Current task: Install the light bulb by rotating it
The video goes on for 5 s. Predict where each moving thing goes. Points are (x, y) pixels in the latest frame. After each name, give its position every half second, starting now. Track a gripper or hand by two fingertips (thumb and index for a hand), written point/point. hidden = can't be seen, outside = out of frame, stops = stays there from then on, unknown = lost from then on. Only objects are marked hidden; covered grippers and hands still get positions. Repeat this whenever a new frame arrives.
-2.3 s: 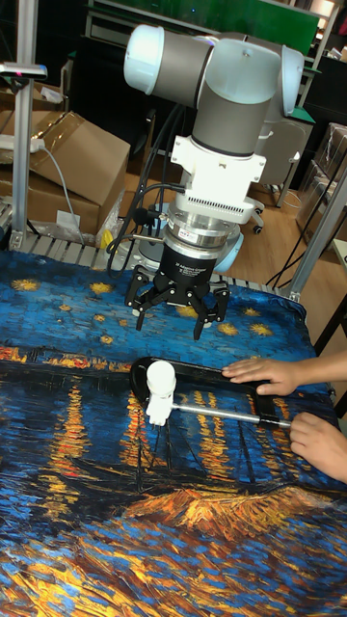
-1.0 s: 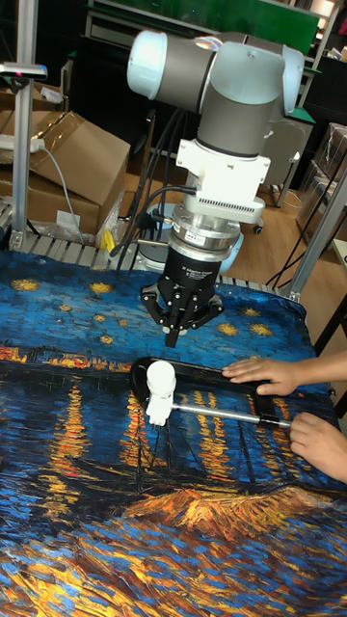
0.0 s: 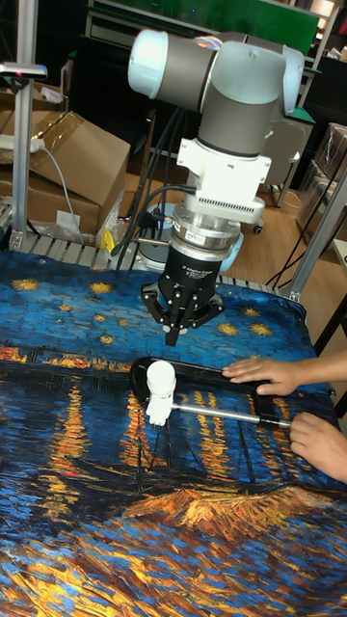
black two-finger gripper: (169, 345)/(173, 345) (173, 344)/(177, 344) (176, 344)/(181, 344) (179, 344)/(184, 345) (183, 344)/(187, 345) (177, 345)/(182, 346) (174, 346)/(178, 346) (172, 345)/(177, 346) (171, 345)/(176, 346) (174, 346)/(178, 346) (176, 346)/(180, 347)

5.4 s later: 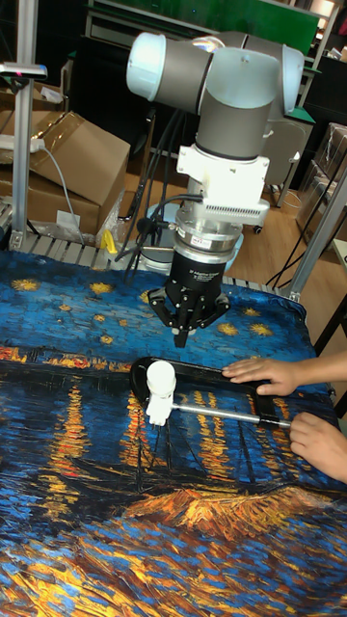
white light bulb: (161, 379) (161, 379) (161, 379) (162, 378) (165, 375) (169, 371) (171, 369) stops
white bulb socket: (159, 409) (159, 409) (159, 409) (160, 408) (163, 404) (167, 400) (169, 397) stops
black C-clamp: (213, 390) (213, 390) (213, 390) (213, 390) (216, 389) (219, 387) stops
black two-finger gripper: (178, 347)/(182, 347) (173, 352)/(178, 352) (168, 357)/(179, 354) (163, 360)/(185, 352) (159, 358)/(190, 344) (155, 355)/(195, 336) (151, 358)/(196, 334) (149, 366)/(191, 341) (148, 371)/(189, 346) (149, 373)/(189, 350) (151, 376)/(189, 355)
hand on the left: (257, 390)/(230, 380) (257, 390)/(230, 380) (258, 390)/(231, 380) (258, 389)/(232, 380) (259, 385)/(236, 379) (259, 380)/(240, 378) (260, 376)/(243, 377) stops

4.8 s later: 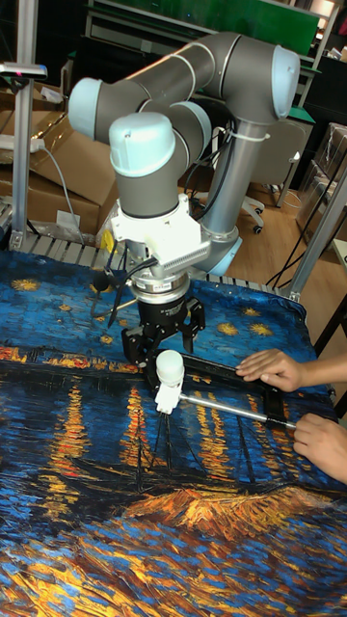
white light bulb: (170, 368) (170, 368) (170, 368) (170, 368) (171, 369) (172, 370) (172, 371) (171, 374) (170, 380) (171, 382) (174, 380)
white bulb socket: (168, 397) (168, 397) (168, 397) (168, 397) (168, 398) (168, 398) (168, 399) (168, 403) (166, 410) stops
black C-clamp: (221, 387) (221, 387) (221, 387) (221, 387) (221, 387) (221, 387) (220, 387) (219, 389) (217, 393) stops
black two-finger gripper: (150, 375)/(189, 352) (152, 377)/(188, 358) (153, 380)/(188, 363) (155, 381)/(186, 366) (156, 381)/(185, 367) (157, 381)/(185, 369) (157, 381)/(186, 371) (154, 381)/(186, 374) (153, 384)/(186, 383) (154, 384)/(187, 386) (157, 380)/(190, 384)
hand on the left: (261, 377)/(243, 378) (261, 377)/(243, 378) (260, 377)/(243, 378) (260, 377)/(243, 378) (260, 377)/(243, 378) (260, 377)/(243, 378) (260, 379)/(242, 378) (259, 382)/(241, 380) (259, 385)/(238, 382) stops

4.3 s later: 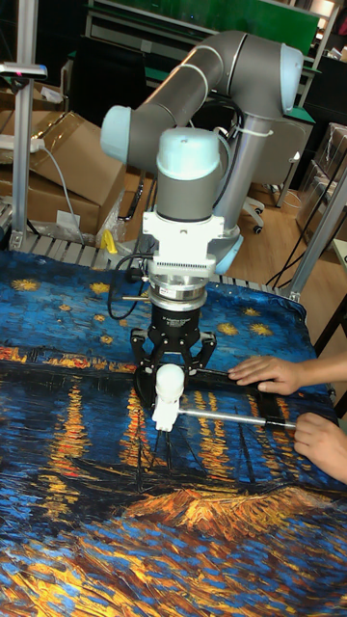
white light bulb: (170, 383) (173, 381) (175, 379) (176, 375) (177, 373) (179, 372) (179, 370) stops
white bulb socket: (166, 413) (166, 412) (167, 411) (167, 407) (167, 404) stops
black two-finger gripper: (152, 385)/(185, 387) (156, 381)/(189, 385) (159, 378)/(192, 383) (160, 374)/(192, 380) (161, 371)/(193, 378) (162, 370)/(194, 377) (163, 367)/(195, 375) (164, 364)/(196, 372) (167, 366)/(198, 375) stops

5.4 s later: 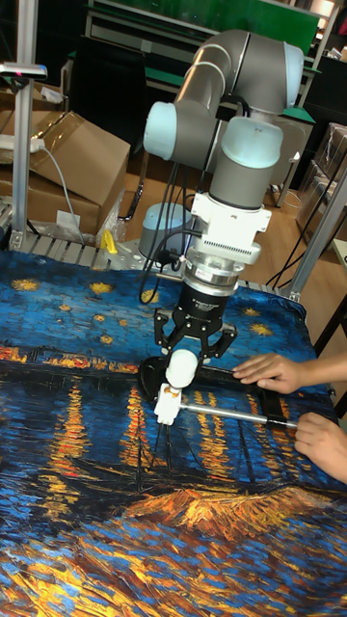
white light bulb: (181, 370) (181, 370) (181, 371) (182, 371) (180, 370) (178, 369) (177, 368) (176, 370) (176, 372) (176, 374) (176, 375)
black two-finger gripper: (165, 366)/(197, 374) (166, 366)/(198, 374) (166, 367)/(198, 374) (166, 367)/(198, 374) (164, 366)/(196, 373) (163, 365)/(195, 371) (161, 365)/(193, 371) (161, 367)/(193, 373) (161, 370)/(192, 376) (161, 372)/(192, 378) (160, 372)/(192, 379)

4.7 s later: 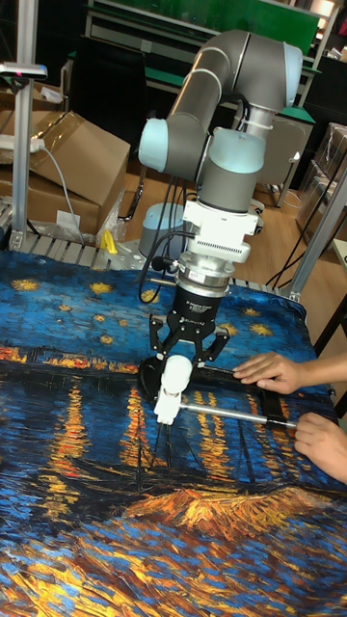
white light bulb: (176, 375) (176, 375) (175, 375) (176, 374) (175, 374) (176, 374) (181, 375) (186, 375) stops
black two-finger gripper: (160, 372)/(192, 379) (160, 372)/(192, 378) (159, 372)/(191, 378) (160, 372)/(191, 378) (157, 370)/(192, 376) (155, 368)/(193, 373) (161, 369)/(193, 366) (167, 370)/(194, 359) (171, 369)/(199, 357) (174, 367)/(206, 358) (177, 365)/(213, 359)

